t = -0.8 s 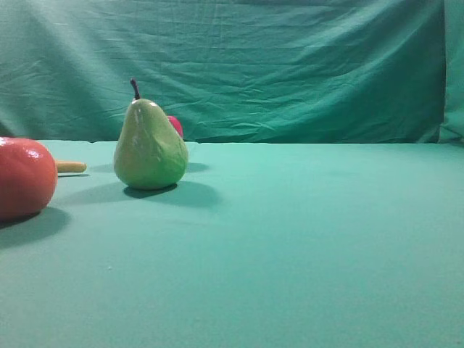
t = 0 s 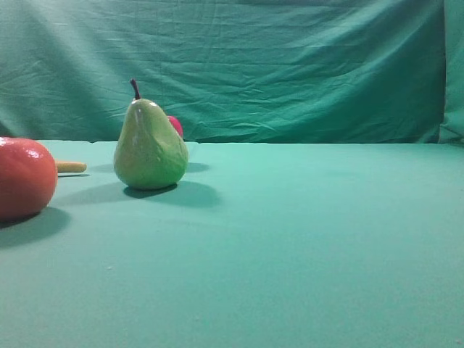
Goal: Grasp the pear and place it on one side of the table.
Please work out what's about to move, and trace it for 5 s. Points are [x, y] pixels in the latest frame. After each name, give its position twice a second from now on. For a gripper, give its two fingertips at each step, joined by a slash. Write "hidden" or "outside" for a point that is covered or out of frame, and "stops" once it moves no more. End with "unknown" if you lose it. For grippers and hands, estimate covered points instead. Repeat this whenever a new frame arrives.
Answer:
green pear: [150, 147] [150, 147] [150, 147] [150, 147] [150, 147] [150, 147] [150, 147] [153, 146] [299, 123] [452, 99] hidden
black robot gripper: outside outside outside outside outside [162, 42]/[241, 46] [110, 139]/[187, 128] [123, 163]/[186, 147] [274, 137]/[319, 125] [430, 108]/[458, 102] [462, 159]/[463, 152]

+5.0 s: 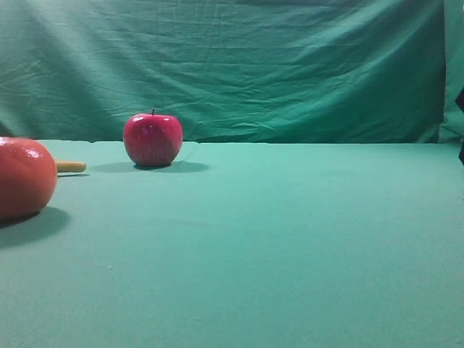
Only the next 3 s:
black robot gripper: [463, 164]/[463, 156] [461, 71]/[463, 72] outside outside outside outside outside

